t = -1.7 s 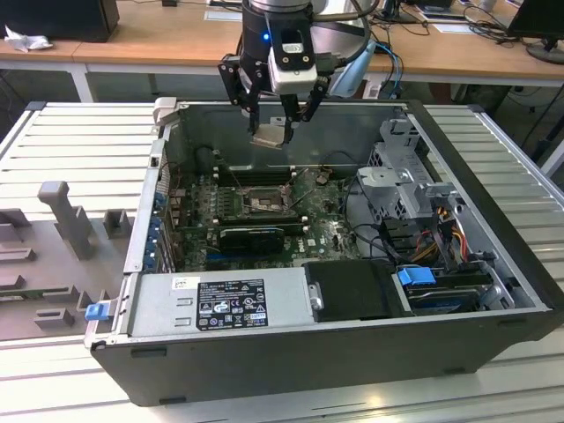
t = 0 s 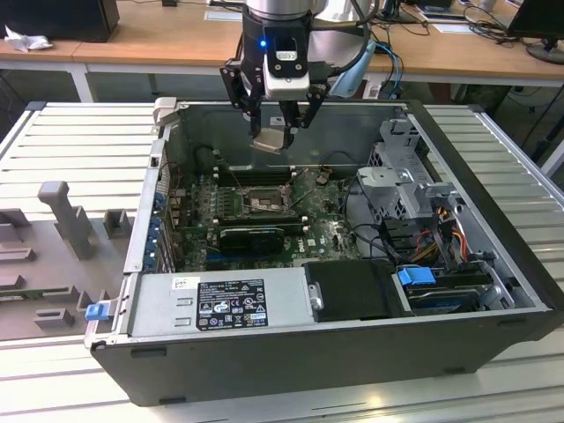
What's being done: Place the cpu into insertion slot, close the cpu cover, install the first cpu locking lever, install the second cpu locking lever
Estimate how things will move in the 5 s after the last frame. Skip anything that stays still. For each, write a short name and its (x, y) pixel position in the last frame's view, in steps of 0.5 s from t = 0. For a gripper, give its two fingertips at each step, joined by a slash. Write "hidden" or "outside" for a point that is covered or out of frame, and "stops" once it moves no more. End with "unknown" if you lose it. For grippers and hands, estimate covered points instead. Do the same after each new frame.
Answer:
silver square CPU: (269, 140) (269, 141) (270, 141) (270, 141) (270, 142) (270, 143) (271, 145) (271, 147) (272, 151) (273, 155) (274, 159)
gripper: (286, 146)/(258, 138) (286, 147)/(259, 138) (286, 148)/(259, 138) (286, 148)/(259, 138) (286, 149)/(260, 138) (286, 149)/(260, 138) (286, 150)/(261, 138) (286, 153)/(263, 139) (285, 159)/(265, 145) (284, 166)/(266, 150) (284, 170)/(268, 153)

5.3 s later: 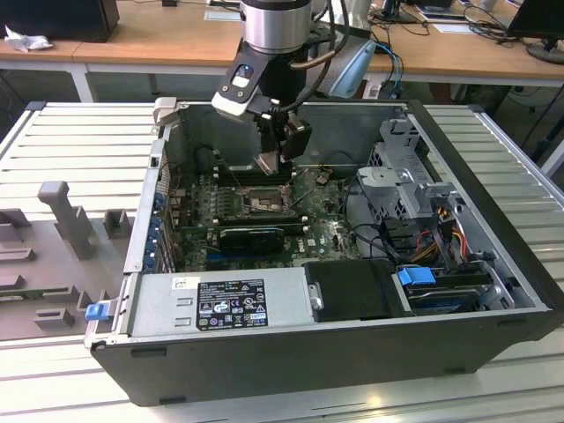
silver square CPU: (274, 161) (274, 164) (275, 167) (276, 168) (276, 170) (276, 172) (275, 175) (274, 178) (272, 182) (272, 186) (272, 188)
gripper: (283, 172)/(269, 155) (282, 175)/(271, 157) (281, 178)/(273, 159) (279, 180)/(275, 161) (278, 182)/(277, 163) (276, 184)/(278, 165) (275, 187)/(279, 169) (273, 191)/(279, 172) (271, 195)/(278, 177) (272, 199)/(275, 180) (273, 202)/(274, 183)

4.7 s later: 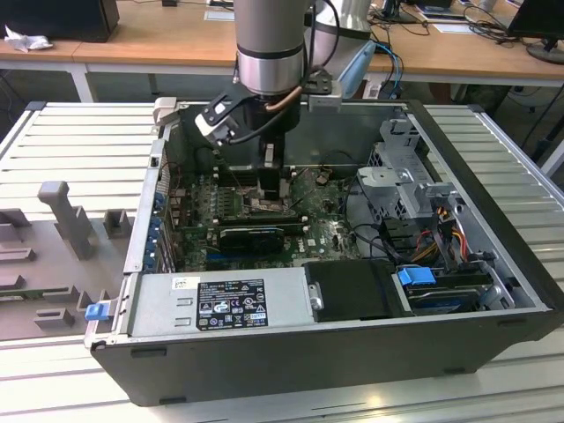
silver square CPU: (272, 187) (272, 189) (271, 191) (270, 192) (269, 194) (267, 196) stops
gripper: (273, 200)/(275, 181) (274, 203)/(273, 184) (273, 203)/(271, 184) (273, 204)/(268, 185) (270, 204)/(266, 186) (269, 208)/(266, 190) stops

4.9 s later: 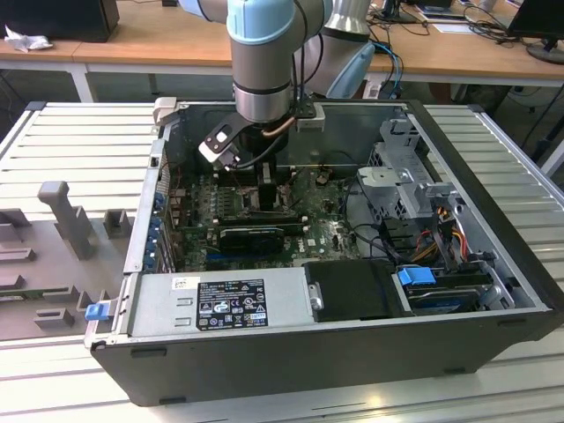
gripper: (267, 211)/(265, 191) (267, 206)/(265, 191) (266, 199)/(266, 196) (266, 195)/(266, 195) (266, 193)/(266, 193) (270, 191)/(270, 191) (278, 191)/(278, 191) (280, 191)/(280, 191) (281, 186)/(281, 186) stops

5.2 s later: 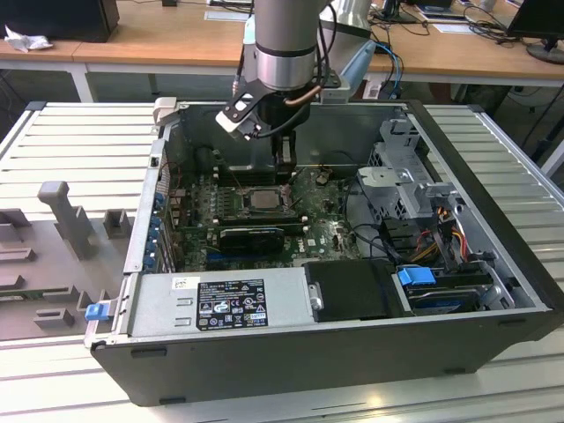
gripper: (281, 183)/(281, 183) (282, 180)/(282, 180) (284, 176)/(284, 176) (285, 172)/(285, 172) (292, 172)/(292, 171) (301, 171)/(301, 171) (309, 171)/(309, 171) (318, 171)/(318, 171) (321, 173)/(321, 173) (321, 179)/(321, 179) (316, 182)/(316, 182)

